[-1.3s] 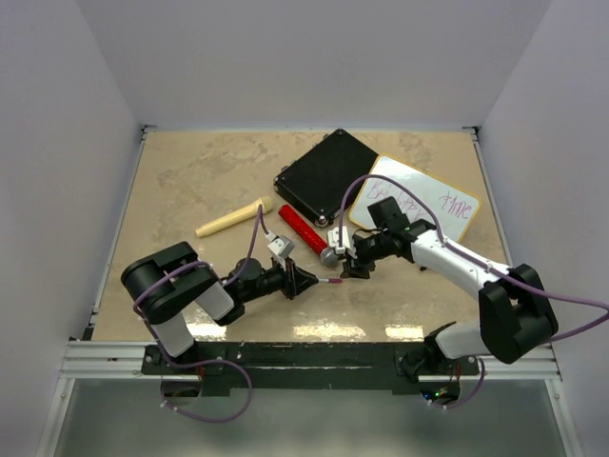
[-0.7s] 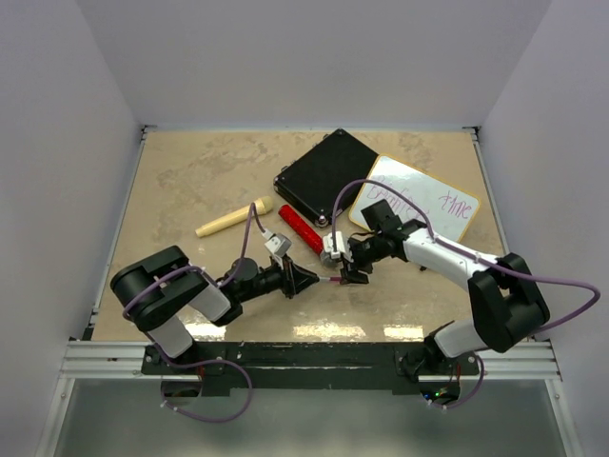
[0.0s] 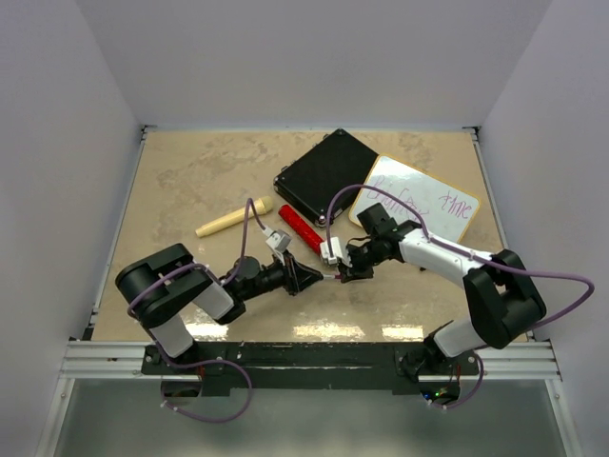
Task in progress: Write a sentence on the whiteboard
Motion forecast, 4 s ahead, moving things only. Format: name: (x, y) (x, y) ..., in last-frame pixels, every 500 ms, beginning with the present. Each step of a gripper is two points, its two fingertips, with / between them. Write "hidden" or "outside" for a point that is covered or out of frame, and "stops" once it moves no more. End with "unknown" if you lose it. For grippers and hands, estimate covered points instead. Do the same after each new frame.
white marker with magenta cap: (319, 277) (330, 277) (339, 278) (337, 277) (334, 279) (332, 280) (332, 287) stops
robot's left gripper: (321, 273)/(323, 274) (337, 275)/(338, 276) (347, 276)/(348, 277) (329, 274)/(330, 275) (295, 277)/(307, 283) (278, 241)/(298, 253) (262, 220)/(291, 234) (223, 172)/(257, 181) (219, 184)/(253, 194)
robot's right gripper: (339, 279)/(339, 278) (354, 282)/(353, 280) (362, 284)/(362, 282) (351, 278)/(350, 277) (341, 276)/(341, 274) (349, 276)/(348, 273) (367, 252)/(371, 227) (394, 184)/(427, 162) (422, 152)/(464, 150)

